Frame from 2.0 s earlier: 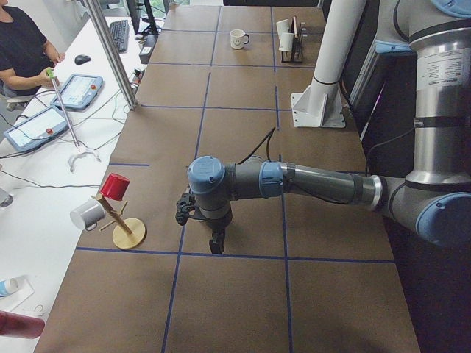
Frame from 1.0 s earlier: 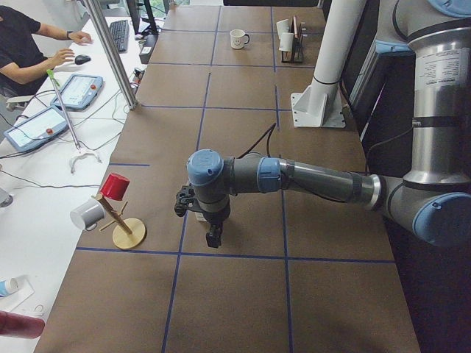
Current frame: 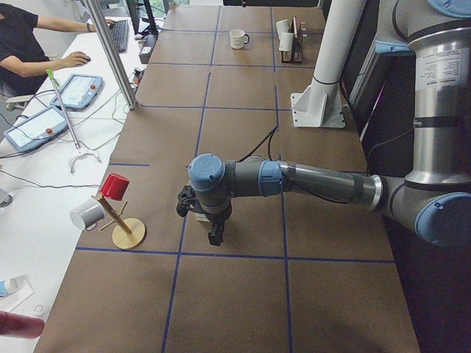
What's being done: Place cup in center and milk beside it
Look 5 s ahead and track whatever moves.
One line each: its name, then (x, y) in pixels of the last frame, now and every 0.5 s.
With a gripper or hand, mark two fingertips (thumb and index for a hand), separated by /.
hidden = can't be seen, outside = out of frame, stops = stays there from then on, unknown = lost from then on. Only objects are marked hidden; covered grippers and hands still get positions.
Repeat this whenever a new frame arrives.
white mug with black handle: (238, 39) (238, 39) (238, 39) (238, 39) (237, 45) (233, 56) (230, 67) (224, 81) (216, 96) stops
robot's left gripper: (221, 241)/(227, 215) (223, 239)/(229, 213) (223, 239)/(229, 213) (223, 239)/(229, 213) (223, 239)/(229, 213) (223, 238)/(229, 212) (224, 239)/(230, 213) (223, 237)/(229, 211) (223, 237)/(229, 211) (223, 235)/(229, 209) (219, 211)/(224, 187)
robot's right gripper: (247, 14)/(245, 9) (244, 27)/(242, 22) (241, 34)/(240, 29) (241, 39)/(239, 34) (240, 43)/(239, 41) (236, 49)/(236, 49) (231, 70)/(231, 69) (223, 89)/(223, 88) (220, 96)/(220, 96) (219, 99)/(222, 96) (215, 79)/(221, 73)

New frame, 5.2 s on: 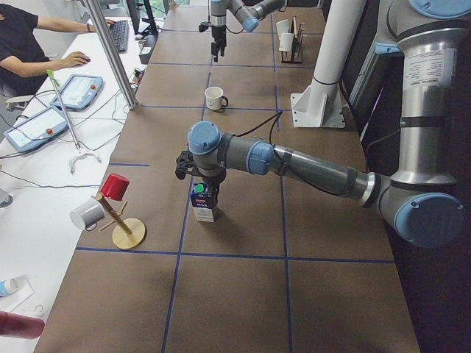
blue and white milk carton: (205, 202) (205, 202) (205, 202) (205, 202) (205, 180) (206, 155) (207, 130) (212, 105) stops
robot's left gripper: (215, 203)/(221, 179) (196, 200)/(202, 179) (194, 198)/(201, 178) (199, 202)/(206, 182) (201, 203)/(207, 187) (199, 182)/(201, 174) (206, 127)/(208, 120) (213, 99)/(213, 94) (211, 97)/(212, 92) (212, 98)/(213, 93) (212, 94)/(214, 83)
robot's right gripper: (219, 67)/(225, 61) (227, 58)/(231, 53) (227, 59)/(231, 53) (228, 59)/(232, 54) (228, 60)/(232, 55) (229, 60)/(233, 54) (235, 51)/(238, 45) (239, 44)/(241, 37) stops

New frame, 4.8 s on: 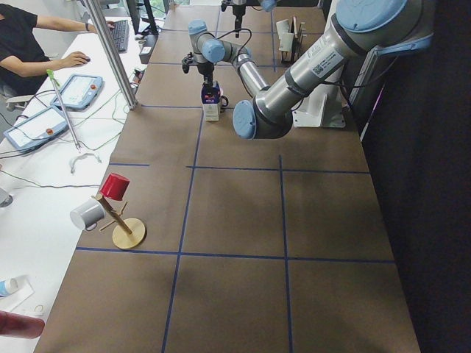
hand on the right: (107, 29)/(115, 26) (107, 30)/(114, 26) (106, 30)/(113, 27) (105, 31)/(111, 28) (104, 31)/(110, 28) outside outside outside outside (57, 63)/(63, 60) (57, 63)/(63, 60)
robot's left gripper: (212, 97)/(213, 89) (212, 80)/(214, 68) (214, 78)/(217, 66) (212, 105)/(220, 92) (209, 150)/(221, 135) (211, 183)/(222, 162) (214, 193)/(223, 171) stops
robot's right gripper: (240, 43)/(242, 37) (240, 43)/(242, 37) (240, 42)/(242, 36) (240, 27)/(240, 21) (243, 8)/(242, 3) (245, 5)/outside stops

